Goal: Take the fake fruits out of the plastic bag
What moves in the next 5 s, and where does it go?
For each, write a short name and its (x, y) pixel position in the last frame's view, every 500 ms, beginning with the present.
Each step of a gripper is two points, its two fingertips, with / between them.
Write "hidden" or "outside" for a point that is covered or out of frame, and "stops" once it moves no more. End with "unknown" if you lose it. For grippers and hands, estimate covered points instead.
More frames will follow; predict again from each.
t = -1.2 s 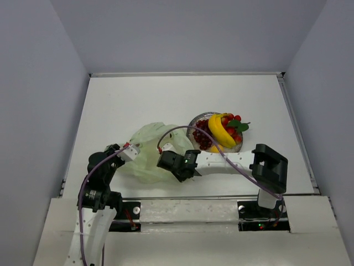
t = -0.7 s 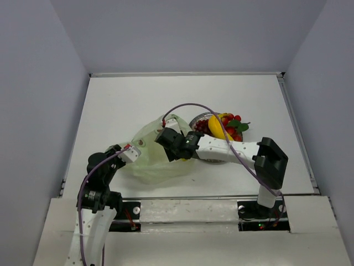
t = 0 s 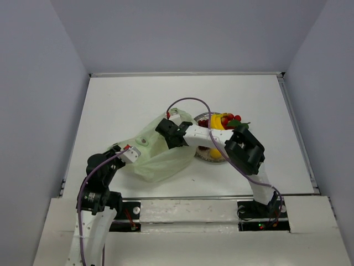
pale green plastic bag: (159, 148) (147, 134) (136, 116) (142, 118) (145, 119) (141, 132) (142, 140) (140, 140) (142, 135) stops
oblong yellow mango: hidden hidden (152, 117) (154, 119) (153, 122) (148, 135) (155, 136) (153, 141) (157, 135) (161, 129) (163, 128)
robot's left gripper: (114, 146)/(118, 150) (114, 139)/(116, 141) (112, 108)/(112, 108) (115, 130)/(115, 130) (117, 137)/(117, 137) (118, 120)/(119, 120) (123, 109)/(139, 122) (128, 105)/(128, 105) (112, 101)/(112, 101) (103, 102)/(103, 102) (100, 109)/(100, 109)
robot's right gripper: (175, 147)/(189, 143) (166, 141)/(174, 138) (143, 109)/(152, 107) (147, 120)/(154, 118) (144, 119)/(149, 117) (139, 136)/(146, 130) (146, 135)/(152, 130) (144, 141)/(150, 136) (150, 137)/(156, 130) (154, 129)/(161, 123) (157, 121)/(164, 116)

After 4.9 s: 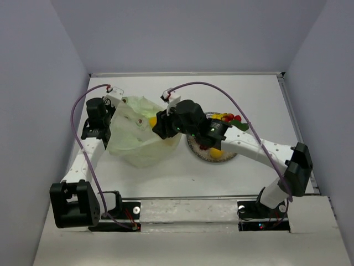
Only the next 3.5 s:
pale green plastic bag: (143, 132) (143, 136) (143, 136) (139, 139) (140, 139) (140, 138) (140, 135) (140, 132)
oblong yellow mango: (161, 130) (168, 122) (201, 109) (206, 129) (207, 130) (209, 131) stops
robot's left gripper: (102, 107)/(102, 107) (99, 108)/(99, 108) (103, 105)/(103, 105) (108, 101)/(108, 101) (113, 100)/(113, 100) (114, 100)/(114, 100) (116, 98)/(116, 98) (111, 84)/(130, 92)
robot's right gripper: (153, 128)/(160, 123) (159, 117)/(166, 114) (194, 102)/(203, 102) (202, 125)/(211, 123) (201, 126)/(213, 123) (197, 125)/(212, 121) (195, 120)/(212, 115) (213, 93)/(233, 94)

